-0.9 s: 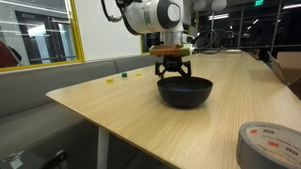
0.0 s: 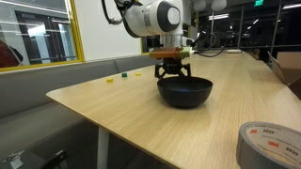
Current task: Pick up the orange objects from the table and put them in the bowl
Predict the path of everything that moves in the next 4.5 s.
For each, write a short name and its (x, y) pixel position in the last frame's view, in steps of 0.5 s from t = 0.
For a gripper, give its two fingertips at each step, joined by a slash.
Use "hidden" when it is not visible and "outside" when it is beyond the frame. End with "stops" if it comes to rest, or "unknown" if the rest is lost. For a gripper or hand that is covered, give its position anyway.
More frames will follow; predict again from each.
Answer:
orange block: hidden hidden hidden (174, 77) (174, 73) (176, 71) (179, 74) (182, 85) (183, 90) (183, 90)
gripper: (183, 89)/(163, 87) (182, 89)/(164, 88) (178, 89)/(169, 88) (179, 84)/(170, 84) (179, 73)/(170, 74) (182, 72)/(172, 72) (186, 75)/(175, 76) (190, 75)/(171, 75) (173, 58)/(150, 58) (144, 30)/(121, 34)

